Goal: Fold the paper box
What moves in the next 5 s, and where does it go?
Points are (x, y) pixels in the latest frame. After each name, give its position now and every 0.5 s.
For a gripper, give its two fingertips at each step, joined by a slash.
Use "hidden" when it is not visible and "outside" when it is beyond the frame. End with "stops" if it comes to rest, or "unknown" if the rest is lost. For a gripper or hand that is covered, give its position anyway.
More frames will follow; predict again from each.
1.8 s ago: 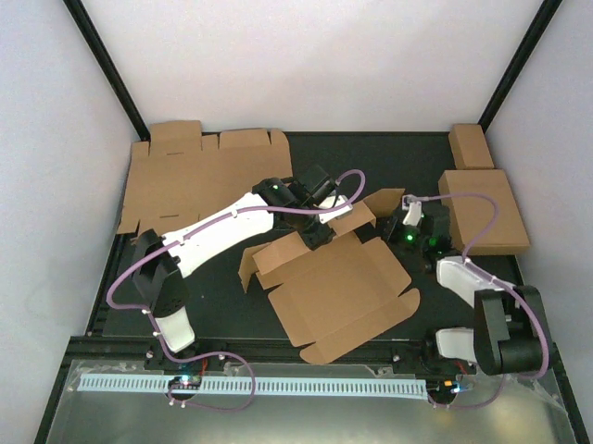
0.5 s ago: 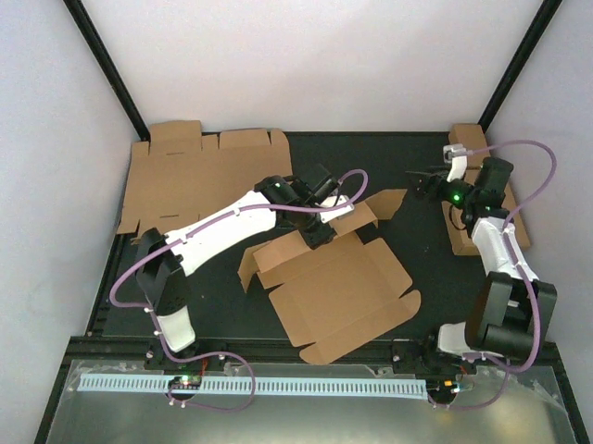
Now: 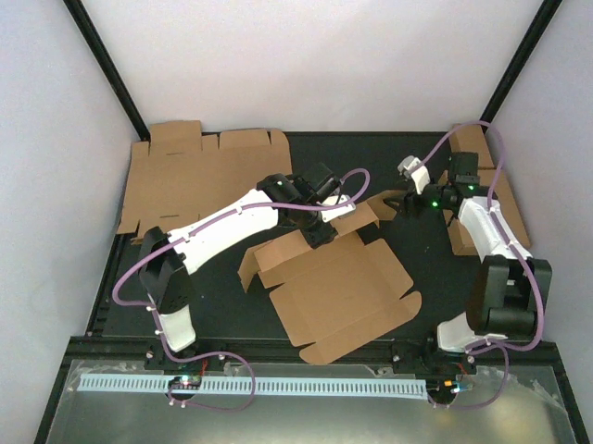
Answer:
brown foldable cardboard box: (332, 280) (332, 279) (332, 278) (336, 276) (339, 276) (341, 284) (340, 292) (340, 293) (341, 294) (342, 297) (345, 301)
robot's left gripper: (319, 225)/(330, 242) (319, 223)/(330, 240) (316, 220)/(327, 236) (312, 211)/(324, 225) (309, 209)/(322, 222) (319, 221)/(331, 236) (321, 230)/(332, 247) (322, 231)/(332, 247) (323, 232)/(332, 247) (323, 233)/(334, 251) (337, 226)/(350, 249)
robot's right gripper: (384, 201)/(397, 185) (391, 196)/(396, 190) (388, 193)/(388, 193) (382, 185)/(383, 185) (369, 191)/(369, 191) (377, 212)/(379, 211) (374, 224)/(385, 223) (378, 219)/(394, 217) (378, 216)/(394, 215) (378, 228)/(387, 228) (378, 227)/(386, 227)

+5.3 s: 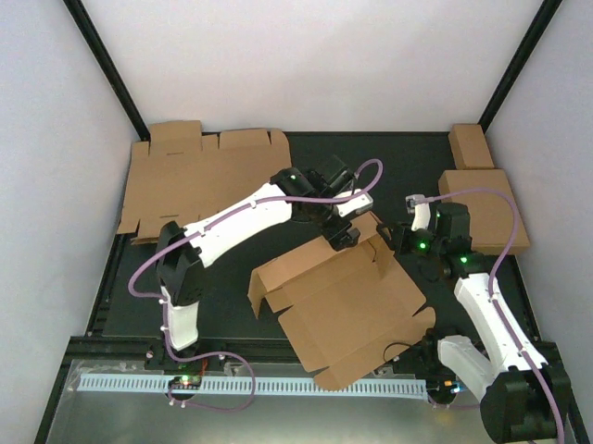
robot's left gripper: (337, 219)/(355, 246) (345, 224)/(358, 244) (346, 225)/(358, 243) (345, 224)/(357, 242) (346, 224)/(363, 249) (349, 222)/(362, 237) (351, 223)/(362, 235) (351, 223)/(362, 235) (352, 226)/(362, 237) (349, 223)/(360, 233) (350, 220)/(360, 229)
robot's right gripper: (378, 228)/(386, 227) (379, 226)/(391, 225) (392, 223)/(406, 223) (381, 221)/(393, 221) (381, 227)/(387, 227) (380, 229)/(389, 228) (393, 224)/(406, 223) (401, 232)/(404, 232) (379, 247)/(391, 248) (369, 244)/(383, 239) (362, 245)/(375, 238)

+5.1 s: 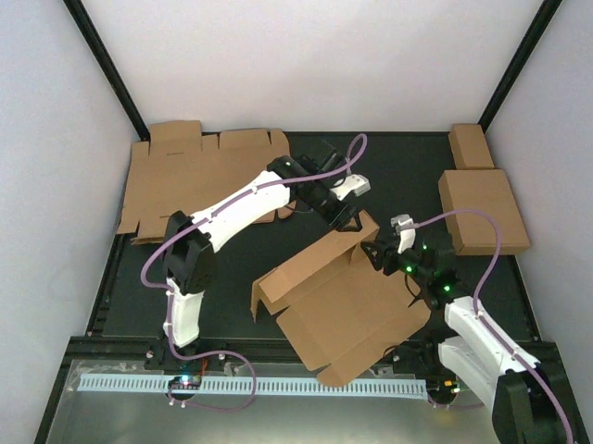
brown foldable cardboard box: (344, 301) (343, 300) (340, 300) (332, 299) (331, 299) (327, 297) stops
robot's left gripper: (350, 221)/(360, 230) (348, 221)/(359, 230) (344, 221)/(354, 230) (342, 222)/(353, 230) (339, 221)/(349, 229) (336, 220)/(347, 227) (326, 220)/(340, 229) (323, 220)/(336, 227) stops
robot's right gripper: (361, 244)/(375, 237) (358, 238)/(375, 230) (356, 236)/(360, 234) (352, 236)/(363, 231) (350, 230)/(353, 229) (348, 234)/(362, 228) (346, 240)/(361, 234) (342, 228)/(354, 222) (345, 223)/(346, 223) (346, 218)/(347, 217) (341, 226)/(354, 219)

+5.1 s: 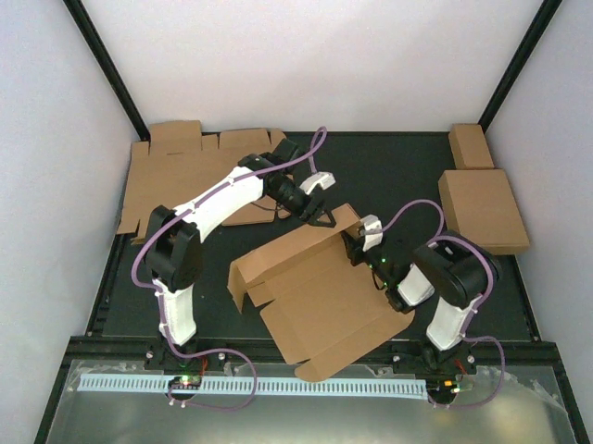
brown foldable cardboard box: (325, 294) (321, 266) (318, 238) (323, 206) (339, 177) (326, 167) (308, 161) (343, 202) (337, 227) (336, 229) (330, 229)
robot's left gripper: (321, 219)/(334, 225) (317, 215)/(332, 223) (250, 166)/(282, 187) (202, 201)/(236, 208) (248, 227)/(268, 229) (263, 217)/(264, 217) (269, 198)/(269, 198) (273, 218)/(273, 219) (274, 224)/(274, 224) (264, 226)/(264, 227) (253, 219)/(254, 219)
robot's right gripper: (341, 230)/(353, 224) (350, 226)/(351, 226) (361, 197)/(362, 197) (387, 185)/(388, 185) (403, 184)/(403, 185) (394, 179)/(407, 201) (376, 217)/(399, 231) (369, 191)/(403, 192) (365, 220)/(394, 213) (368, 208)/(393, 198) (381, 187)/(414, 179)

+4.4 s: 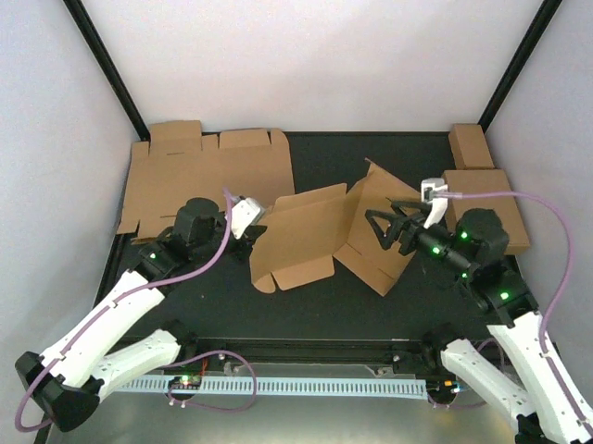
brown foldable cardboard box: (337, 228) (331, 229) (325, 229) (319, 230) (315, 230) stops
robot's left gripper: (264, 227)/(265, 228) (254, 220)/(255, 220) (243, 219)/(246, 221) (235, 221)/(250, 230) (213, 169)/(245, 190) (282, 140)/(306, 153) (301, 161)/(315, 165) (314, 180)/(327, 185) (317, 185)/(331, 190) stops
robot's right gripper: (367, 212)/(392, 204) (382, 185)/(413, 176) (379, 224)/(408, 215) (372, 227)/(397, 220) (370, 228)/(395, 218) (370, 229)/(395, 219) (370, 230)/(394, 219) (369, 231)/(393, 221) (370, 234)/(388, 226) (371, 234)/(388, 228) (377, 231)/(402, 217)

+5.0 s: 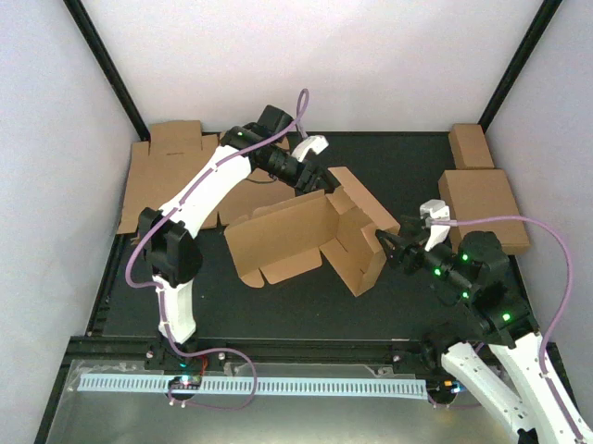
robot's left gripper: (319, 186)/(333, 192) (319, 187)/(332, 192) (318, 187)/(332, 192) (318, 187)/(332, 192) (309, 171)/(326, 179) (280, 194)/(296, 227) (272, 180)/(289, 208) (268, 176)/(281, 192) (268, 166)/(284, 181) (285, 200)/(301, 215) (323, 210)/(338, 209)
robot's right gripper: (377, 231)/(401, 218) (389, 206)/(416, 195) (363, 215)/(379, 207) (360, 228)/(376, 217) (360, 233)/(380, 219) (358, 234)/(379, 219) (357, 235)/(378, 219) (357, 235)/(377, 219) (358, 236)/(378, 221) (353, 238)/(373, 221) (353, 238)/(373, 221)

